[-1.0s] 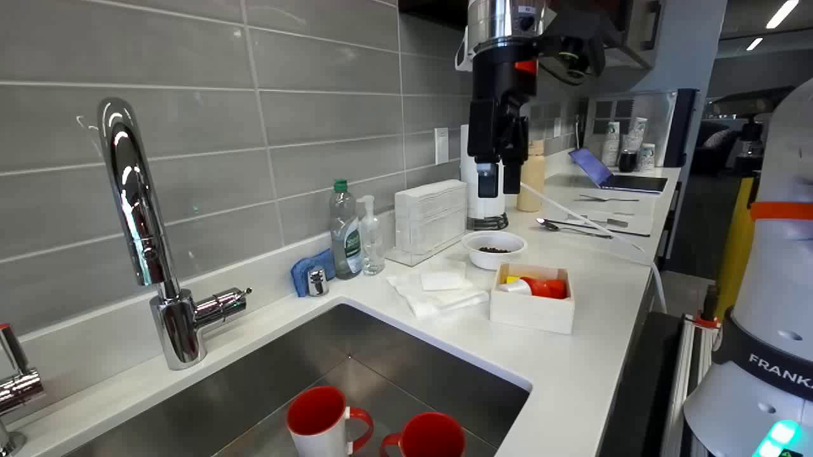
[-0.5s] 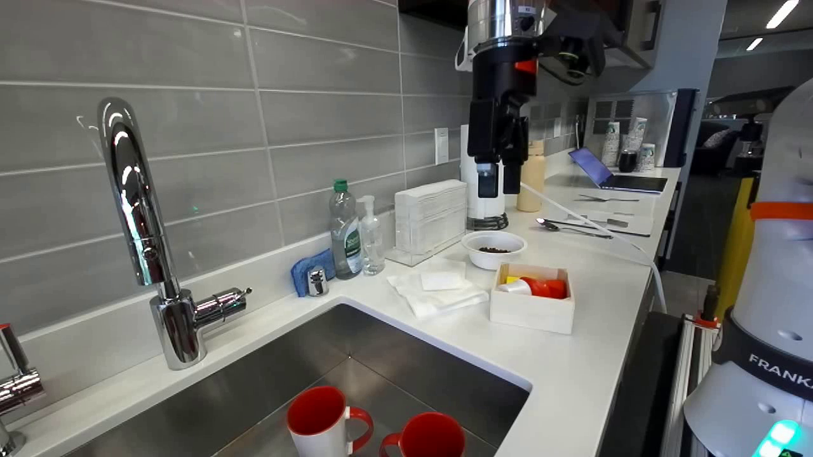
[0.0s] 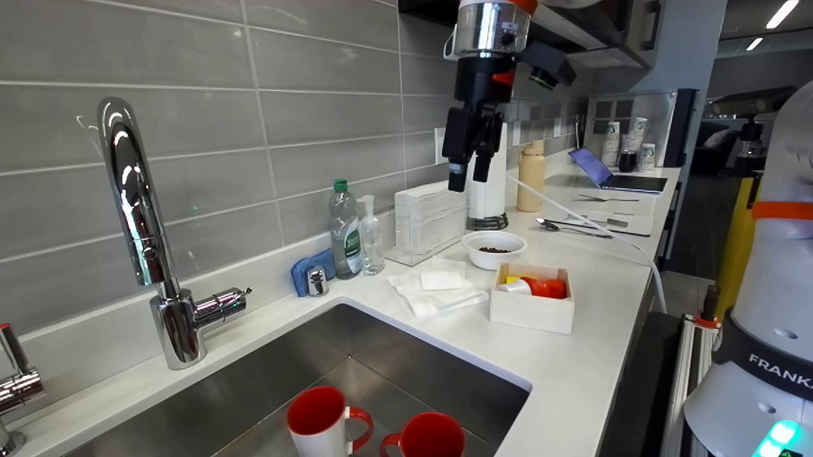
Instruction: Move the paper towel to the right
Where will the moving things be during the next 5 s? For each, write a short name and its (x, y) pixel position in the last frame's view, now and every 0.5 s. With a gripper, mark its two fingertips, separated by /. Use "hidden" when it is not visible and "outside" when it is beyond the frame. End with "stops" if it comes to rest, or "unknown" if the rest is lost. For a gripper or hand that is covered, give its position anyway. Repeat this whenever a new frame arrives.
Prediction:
white paper towel: (438, 287) (438, 287) (438, 287) (438, 287) (438, 287) (433, 283) (430, 276) (444, 235) (491, 213) (525, 227) (555, 240)
gripper: (479, 182)/(458, 192) (451, 208)/(433, 225) (451, 246)/(437, 266) (448, 262)/(437, 284) (441, 279)/(435, 292) (435, 282)/(435, 283) (432, 274)/(432, 274) (449, 230)/(449, 230) (500, 206)/(500, 206) (544, 207)/(544, 207) (567, 237)/(566, 237)

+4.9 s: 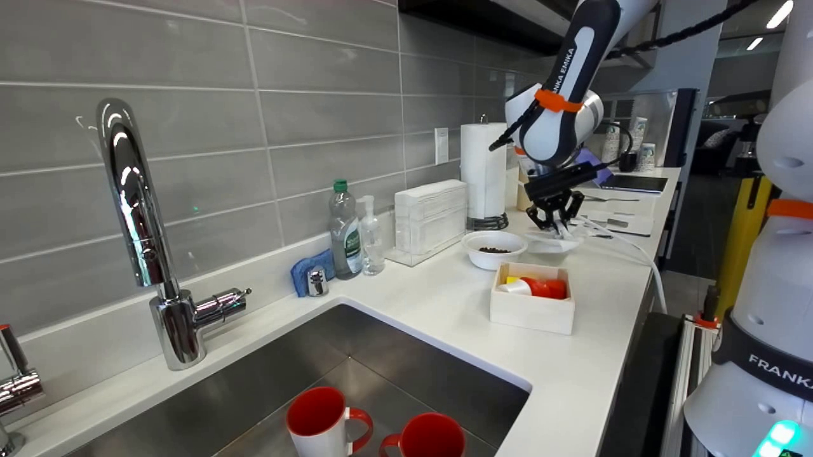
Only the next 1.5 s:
white paper towel: (554, 239) (559, 245) (564, 252) (568, 256)
gripper: (563, 232)/(563, 232) (575, 244)/(564, 247) (563, 212)/(530, 221) (534, 198)/(498, 208)

